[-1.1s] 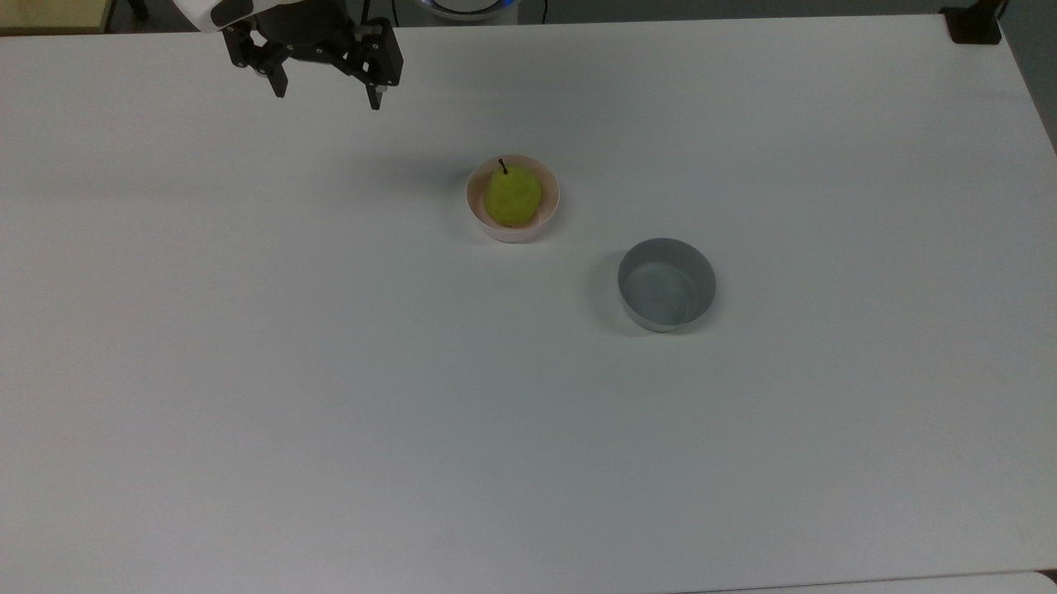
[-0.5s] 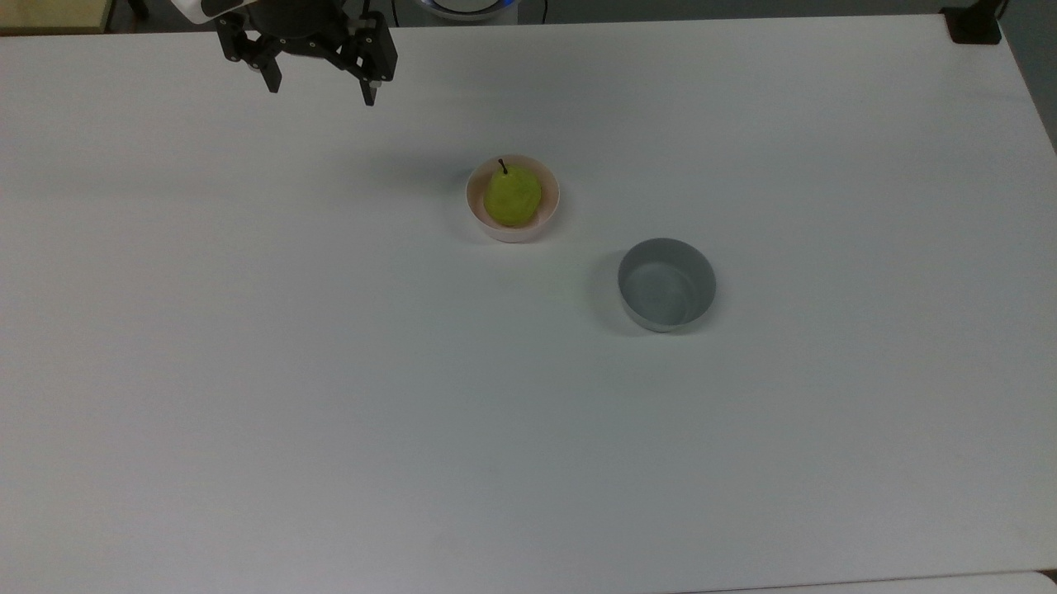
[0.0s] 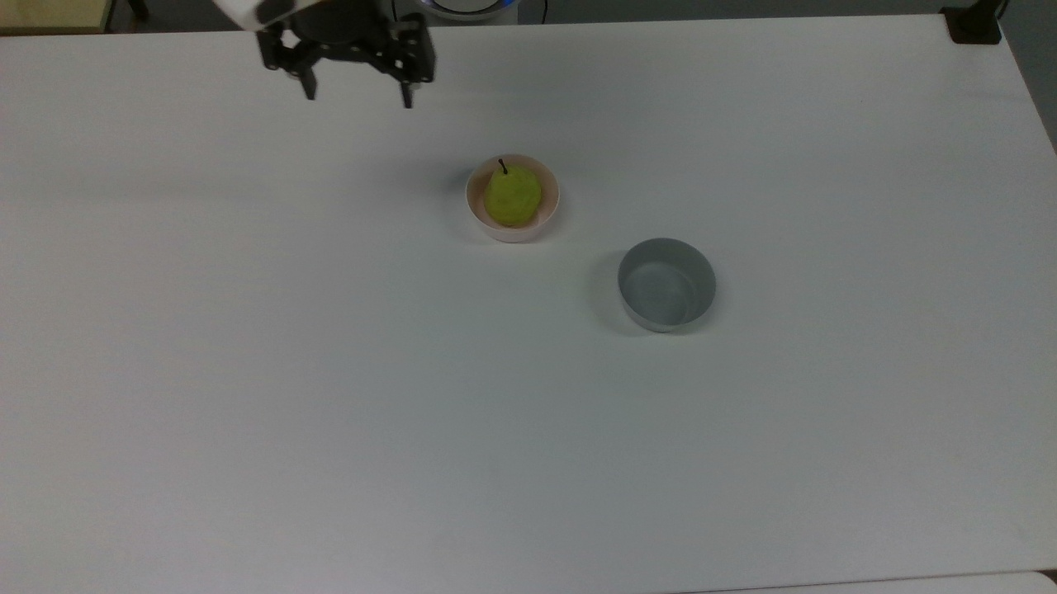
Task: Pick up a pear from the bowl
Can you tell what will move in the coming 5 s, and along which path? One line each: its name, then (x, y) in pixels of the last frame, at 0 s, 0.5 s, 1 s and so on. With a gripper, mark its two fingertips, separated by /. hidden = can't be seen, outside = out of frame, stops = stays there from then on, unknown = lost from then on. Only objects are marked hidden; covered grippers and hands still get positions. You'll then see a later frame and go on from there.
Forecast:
green pear: (514, 195) (514, 195) (514, 195) (514, 195) (514, 195) (512, 196) (509, 196) (507, 167) (451, 133) (385, 148) (351, 185)
gripper: (314, 91)/(400, 100) (452, 102)/(538, 94) (454, 122)/(532, 108) (468, 167)/(536, 151) (470, 183)/(533, 166) (484, 197)/(539, 180) (486, 199)/(534, 184) (485, 167)/(536, 151) (447, 126)/(505, 113) (313, 120)/(376, 113) (321, 180)/(379, 173)

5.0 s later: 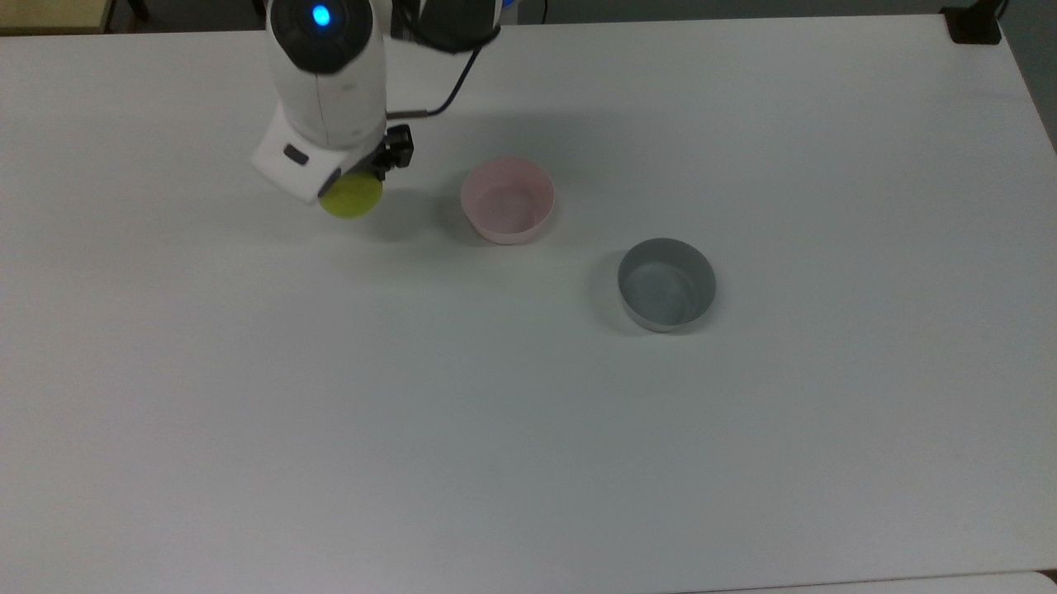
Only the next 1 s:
green pear: (350, 186) (366, 227) (364, 237)
gripper: (322, 182)/(379, 174) (333, 213)/(393, 203) (322, 209)/(394, 199)

